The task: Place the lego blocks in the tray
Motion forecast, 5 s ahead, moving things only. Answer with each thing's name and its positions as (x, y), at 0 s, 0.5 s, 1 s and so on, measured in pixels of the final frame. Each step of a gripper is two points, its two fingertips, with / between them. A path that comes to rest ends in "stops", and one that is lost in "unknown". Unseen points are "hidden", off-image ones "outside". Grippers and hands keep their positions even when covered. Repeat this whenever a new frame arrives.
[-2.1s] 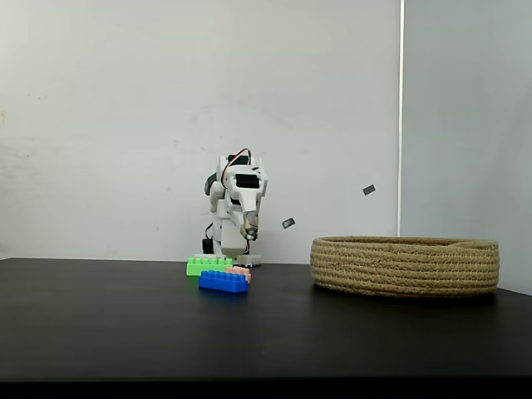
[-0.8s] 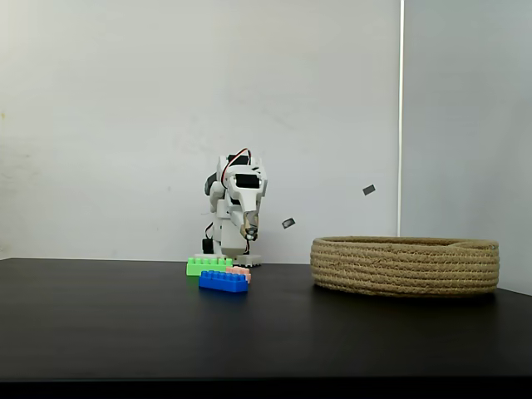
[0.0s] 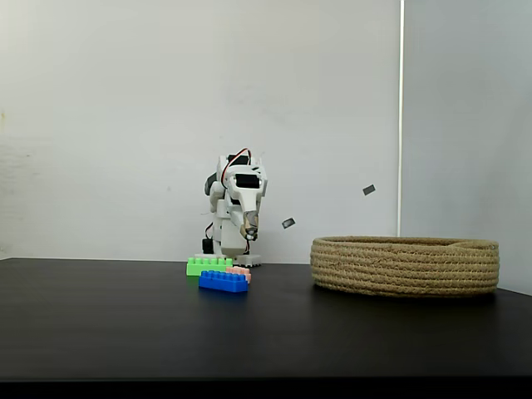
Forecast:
green lego block: (209, 267) (209, 267) (209, 267) (209, 267) (208, 265) (212, 251) (247, 202) (325, 195) hidden hidden hidden
gripper: (257, 242)/(257, 242) (256, 242)/(256, 242) (244, 228)/(207, 231) (232, 264)/(184, 265) (231, 282)/(186, 282) (227, 279)/(215, 279) (272, 192)/(260, 195) (366, 193)/(354, 200) (373, 209)/(333, 234) (291, 228)/(253, 244) (243, 253)/(230, 268)

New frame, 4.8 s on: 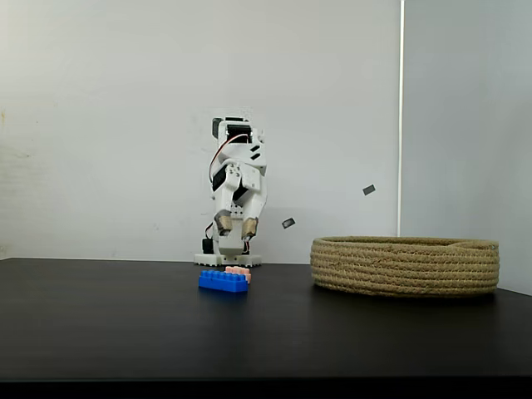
pink lego block: (238, 275) (237, 275) (238, 275) (234, 276) (230, 276) (228, 276) (228, 276) (242, 259) (335, 203) hidden hidden
gripper: (246, 237)/(235, 247) (246, 267)/(227, 289) (249, 275)/(240, 286) (245, 271)/(245, 271) (240, 274)/(215, 297) (238, 273)/(211, 301) (236, 296)/(220, 311) (251, 259)/(243, 266) (352, 196)/(342, 205) (360, 201)/(316, 242) (224, 253)/(172, 281)

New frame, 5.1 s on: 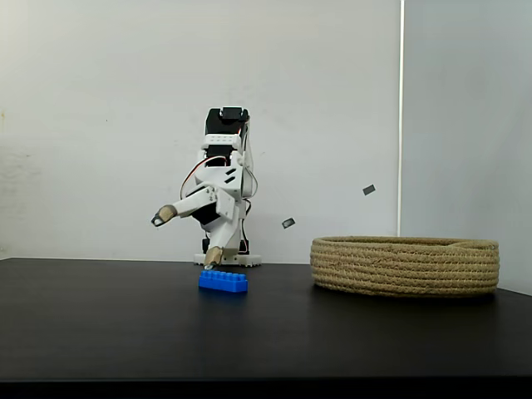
blue lego block: (223, 281) (223, 281) (223, 281) (225, 278) (270, 255) (342, 219) hidden hidden hidden hidden hidden
gripper: (208, 268)/(159, 293) (232, 286)/(180, 305) (232, 308)/(186, 323) (227, 312)/(217, 315) (289, 240)/(280, 245) (363, 196)/(353, 203) (368, 213)/(327, 241) (288, 242)/(256, 258) (191, 280)/(191, 280) (221, 251)/(221, 251) (239, 244)/(239, 244)

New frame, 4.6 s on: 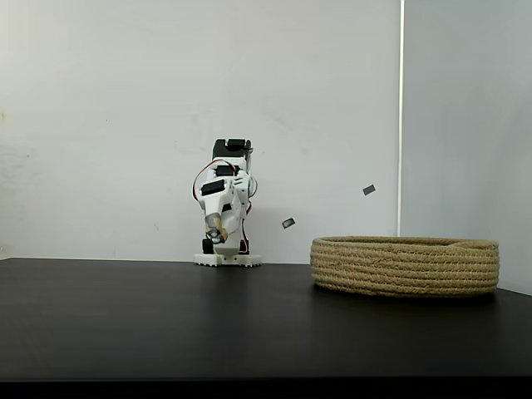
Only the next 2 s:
gripper: (221, 242)/(221, 242) (241, 244)/(241, 244) (244, 244)/(244, 244) (253, 261)/(226, 272) (251, 261)/(225, 272)

